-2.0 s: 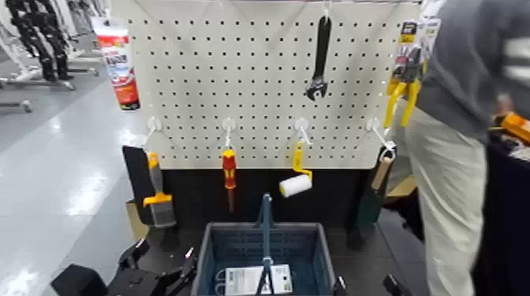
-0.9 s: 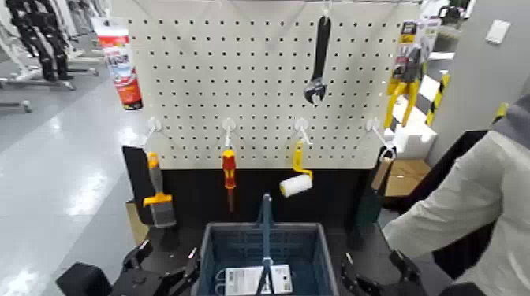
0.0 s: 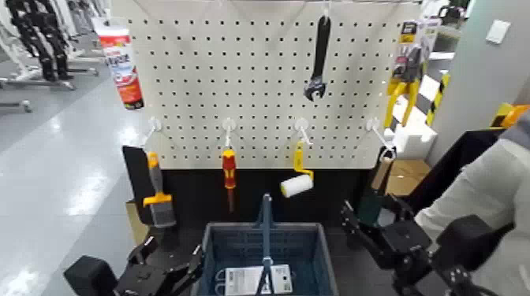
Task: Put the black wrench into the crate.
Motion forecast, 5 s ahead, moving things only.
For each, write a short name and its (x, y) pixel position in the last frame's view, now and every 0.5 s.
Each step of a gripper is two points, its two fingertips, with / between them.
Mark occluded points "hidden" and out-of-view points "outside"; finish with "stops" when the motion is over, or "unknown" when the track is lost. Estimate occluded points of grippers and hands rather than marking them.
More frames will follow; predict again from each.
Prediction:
black adjustable wrench: (320, 60) (320, 60) (320, 60) (320, 60) (320, 60) (320, 60) (320, 60) (320, 59) (321, 55) (322, 47) (322, 39)
left gripper: (153, 237)/(200, 246) (156, 234)/(203, 243) (159, 231)/(205, 241) (161, 227)/(209, 237) (165, 224)/(211, 235) (168, 222)/(214, 232) stops
right gripper: (345, 203)/(388, 195) (342, 173)/(382, 163) (330, 145)/(369, 132) (324, 114)/(359, 102) (315, 87)/(351, 75) (311, 72)/(342, 60) (305, 63)/(330, 57) (306, 57)/(324, 57) (308, 51)/(322, 53) (309, 43)/(323, 45) (309, 32)/(323, 35)

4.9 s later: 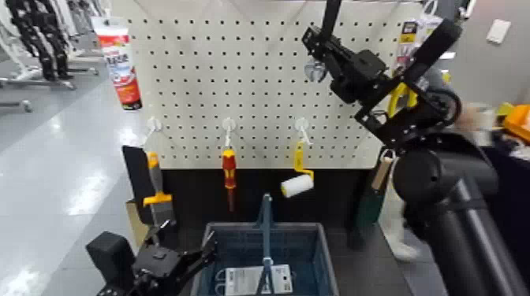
black adjustable wrench: (323, 38) (320, 43) (306, 92) (312, 157) (311, 201) (308, 240) (304, 250) (299, 257) (279, 279) (245, 289) (245, 289)
left gripper: (170, 221)/(214, 232) (170, 221)/(214, 232) (166, 221)/(211, 232) (164, 222)/(210, 233) (164, 222)/(210, 233) (164, 222)/(210, 233) (164, 222)/(210, 233) (164, 222)/(210, 233) (164, 222)/(209, 233) (163, 223)/(208, 233) (159, 225)/(205, 235)
right gripper: (310, 31)/(324, 34) (305, 36)/(320, 39) (293, 86)/(307, 89) (300, 151)/(313, 152) (301, 196)/(314, 196) (299, 236)/(312, 235) (295, 246)/(308, 244) (290, 246)/(307, 244) (287, 235)/(313, 228) (299, 199)/(330, 187) (320, 184)/(361, 172)

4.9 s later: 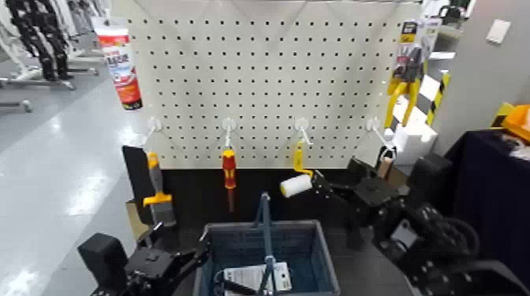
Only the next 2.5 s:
left gripper: (161, 223)/(207, 234) (152, 231)/(198, 240) (142, 248)/(190, 255) (141, 254)/(190, 261) (141, 258)/(189, 265) (142, 259)/(190, 265)
right gripper: (315, 174)/(354, 160) (342, 225)/(391, 220) (349, 275)/(401, 274) (351, 284)/(405, 283) (353, 291)/(408, 290) (352, 289)/(407, 289)

